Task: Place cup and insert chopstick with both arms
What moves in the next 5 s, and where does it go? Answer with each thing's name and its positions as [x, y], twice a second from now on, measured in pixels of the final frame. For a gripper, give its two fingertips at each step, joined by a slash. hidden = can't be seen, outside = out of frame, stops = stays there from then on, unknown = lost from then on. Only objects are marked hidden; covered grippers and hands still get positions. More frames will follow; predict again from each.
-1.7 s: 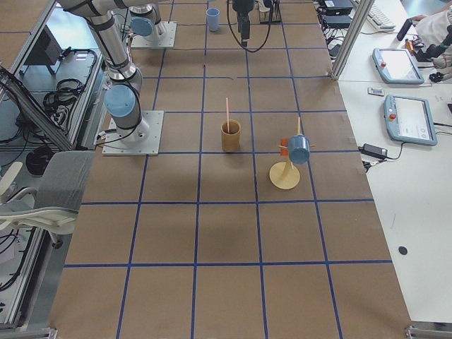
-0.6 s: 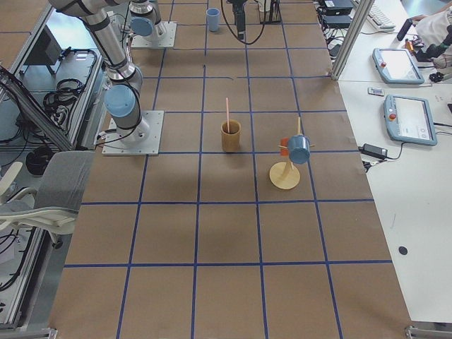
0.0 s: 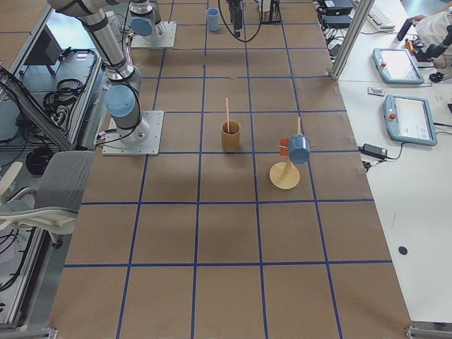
robot's left gripper: outside outside outside outside outside outside outside outside outside/[225, 9] [215, 13]/[214, 21] [212, 16]/[212, 22]
robot's right gripper: [234, 24]/[237, 37] [236, 22]/[239, 35] [238, 23]/[241, 36] [243, 31]/[243, 45] [245, 39]/[245, 52] [245, 38]/[246, 51] [245, 39]/[246, 52] [246, 45]/[247, 58] [241, 70]/[240, 84] [231, 85]/[231, 98] [225, 91]/[230, 105]

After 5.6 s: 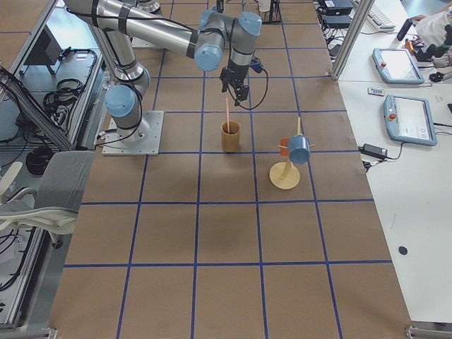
pink chopstick: [228, 121] [228, 121] [229, 121] [230, 121] [231, 121] [231, 120] [232, 119] [237, 109] [238, 89] [237, 66] [237, 42]
robot's left gripper: [217, 17]/[218, 17] [234, 20]/[234, 20] [240, 40]/[240, 41] [244, 59]/[245, 59] [246, 65]/[246, 65] [248, 55]/[252, 61] [243, 25]/[247, 35] outside/[234, 6] outside outside outside
robot's right gripper: [224, 93]/[236, 105] [224, 96]/[241, 106] [224, 101]/[240, 108] [227, 104]/[235, 107] [228, 104]/[233, 105] [230, 104]/[232, 104] [235, 101]/[236, 101] [239, 92]/[241, 92] [243, 68]/[245, 68] [242, 41]/[243, 42] [240, 22]/[241, 23]

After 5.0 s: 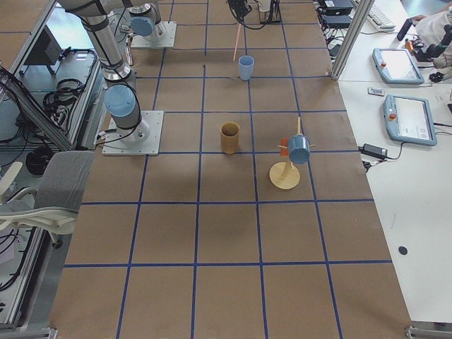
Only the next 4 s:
pink chopstick: [237, 42] [245, 43] [246, 47] [247, 52] [248, 57] [248, 60] [248, 63] stops
robot's right gripper: [240, 22]/[241, 23] [247, 23]/[248, 24] [249, 27]/[250, 28] [249, 34]/[250, 35] [251, 37]/[252, 38] [251, 33]/[258, 40] [253, 20]/[263, 32] [246, 20]/[254, 33] [243, 32]/[249, 45]

